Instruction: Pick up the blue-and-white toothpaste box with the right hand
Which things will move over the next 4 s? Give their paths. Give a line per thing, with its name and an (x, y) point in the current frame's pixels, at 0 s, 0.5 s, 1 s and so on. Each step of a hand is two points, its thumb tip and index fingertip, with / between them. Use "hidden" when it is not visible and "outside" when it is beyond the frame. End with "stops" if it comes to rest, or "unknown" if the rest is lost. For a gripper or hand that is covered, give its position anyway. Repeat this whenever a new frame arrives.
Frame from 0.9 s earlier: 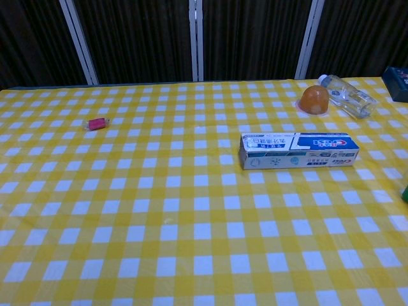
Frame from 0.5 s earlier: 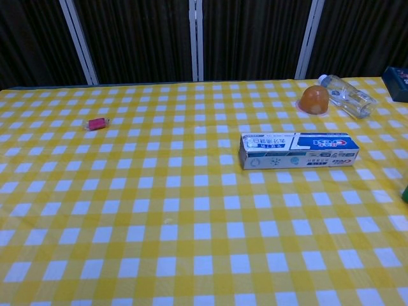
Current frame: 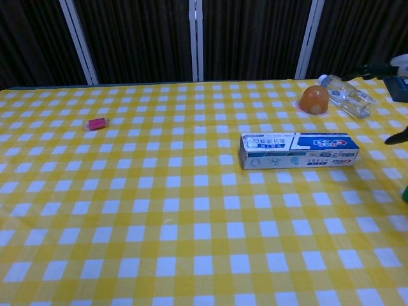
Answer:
blue-and-white toothpaste box: (299, 150) (299, 150) (300, 149) (297, 131) (297, 77) (296, 22) (301, 6) (301, 57) (298, 144)
blue toothpaste tube with white cap: hidden hidden hidden hidden hidden (260, 73) (251, 105) (245, 116) (245, 118)
five-fingered robot hand: (385, 143)/(342, 79) (320, 158)/(288, 112) (310, 155)/(291, 126) (305, 136)/(289, 113) (316, 78)/(287, 54) outside outside (324, 76)/(293, 52) (341, 120)/(293, 67)

